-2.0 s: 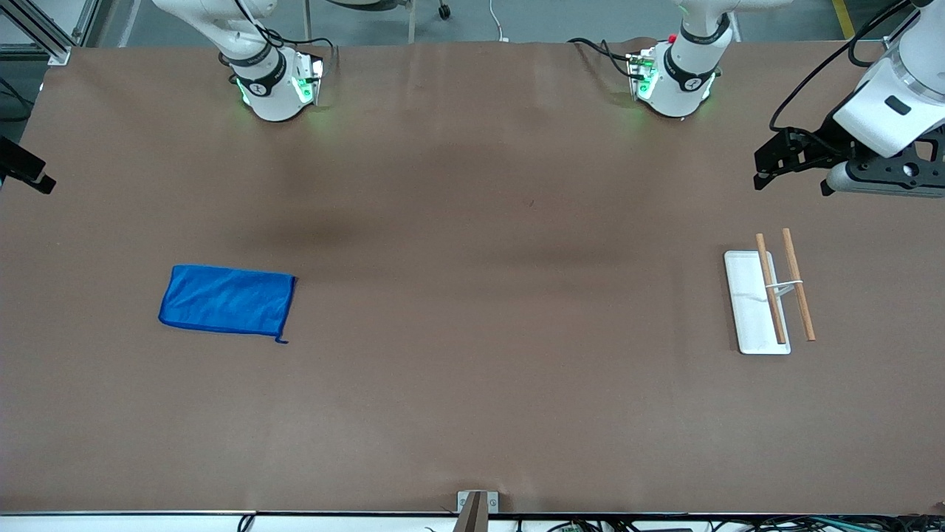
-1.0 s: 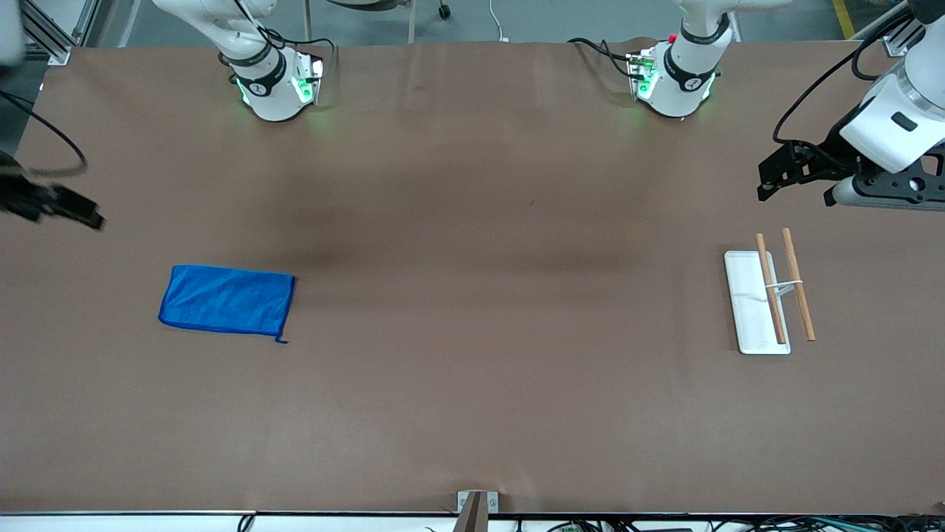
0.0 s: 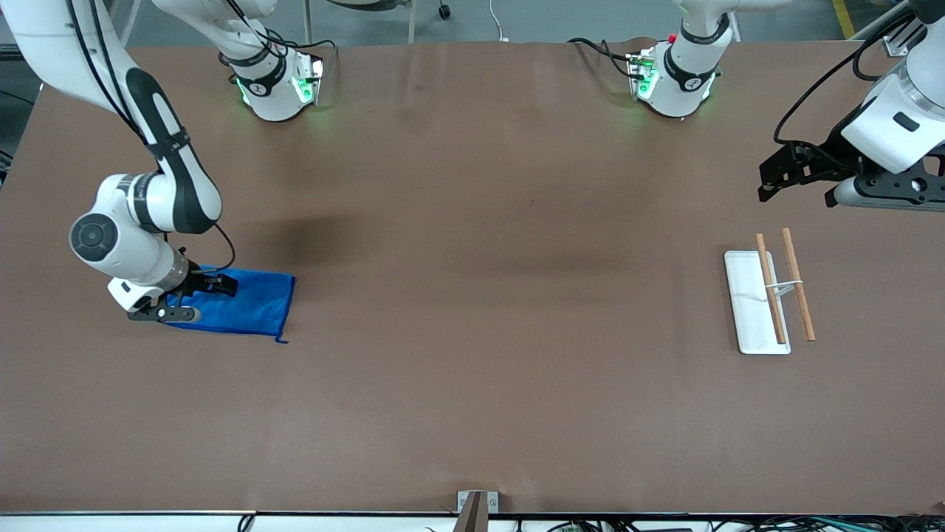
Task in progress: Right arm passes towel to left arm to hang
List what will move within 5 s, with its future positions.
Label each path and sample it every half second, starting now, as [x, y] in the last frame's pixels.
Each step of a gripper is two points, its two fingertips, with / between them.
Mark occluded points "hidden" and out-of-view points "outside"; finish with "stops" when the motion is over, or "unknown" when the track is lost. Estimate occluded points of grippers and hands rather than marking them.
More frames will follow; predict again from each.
blue towel: [227, 300] [227, 300] [229, 301] [227, 298] [224, 295] [263, 282] [348, 259] [429, 236] [495, 210] [518, 194] [527, 181]
robot's left gripper: [763, 197]/[824, 201] [763, 197]/[824, 201] [763, 197]/[824, 202] [770, 199]/[832, 204] [788, 207]/[849, 209] [785, 200]/[847, 204] [770, 199]/[831, 203] [685, 184]/[734, 197] [620, 151]/[649, 173] [595, 145]/[601, 165] [586, 165]/[581, 179]
robot's right gripper: [191, 293]/[230, 294] [197, 300]/[234, 299] [206, 301]/[233, 300] [212, 303]/[222, 303] [206, 294]/[207, 294] [232, 280]/[234, 280] [322, 263]/[323, 262] [414, 227]/[415, 227] [489, 195]/[489, 194] [514, 185]/[514, 185] [528, 167]/[528, 166]

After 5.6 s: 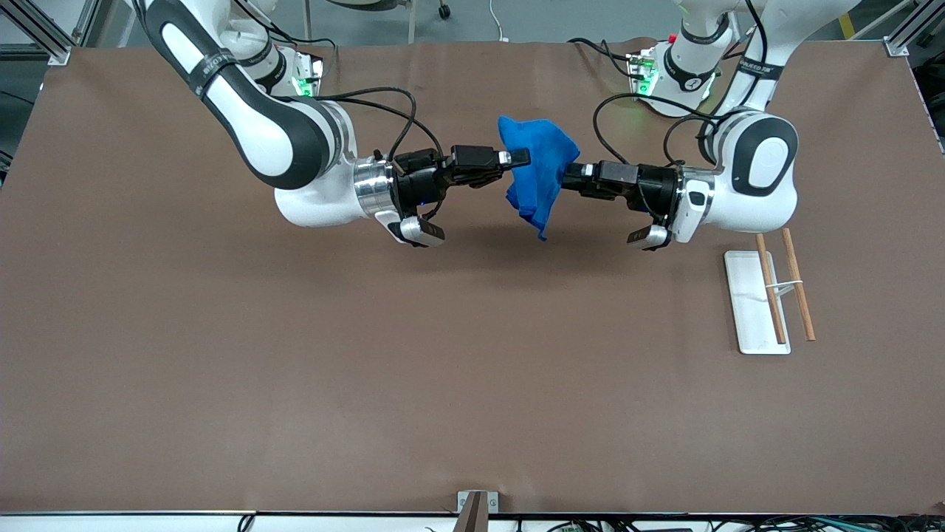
blue towel: [537, 167] [532, 167] [537, 175] [554, 202] [646, 240] [691, 277] [774, 282] [797, 281] [803, 280] [779, 284] [771, 285]
robot's left gripper: [566, 170]/[558, 181] [548, 176]/[546, 179] [560, 186]/[560, 187] [585, 190]/[585, 190] [651, 217]/[652, 217] [739, 242]/[740, 242] [836, 257]/[837, 258] [876, 264]/[876, 265] [886, 267]/[888, 267] [884, 270]/[909, 276] [875, 269]/[923, 279]
robot's right gripper: [530, 157]/[530, 156] [531, 155]/[531, 155] [529, 157]/[529, 157] [498, 206]/[498, 191] [390, 276]/[409, 258] [259, 314]/[294, 303] [144, 301]/[192, 297] [56, 233]/[108, 235] outside/[55, 202] outside/[45, 199] outside/[49, 193]

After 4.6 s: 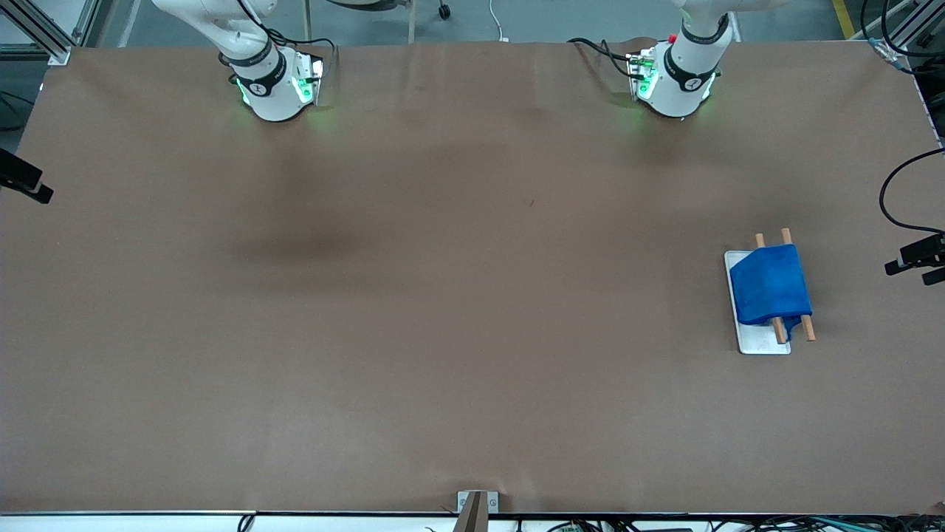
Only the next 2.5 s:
robot's left gripper: [889, 271]/[922, 280] [863, 262]/[914, 272] [795, 217]/[851, 221] [788, 190]/[849, 195] [810, 175]/[875, 177] [808, 176]/[871, 177]

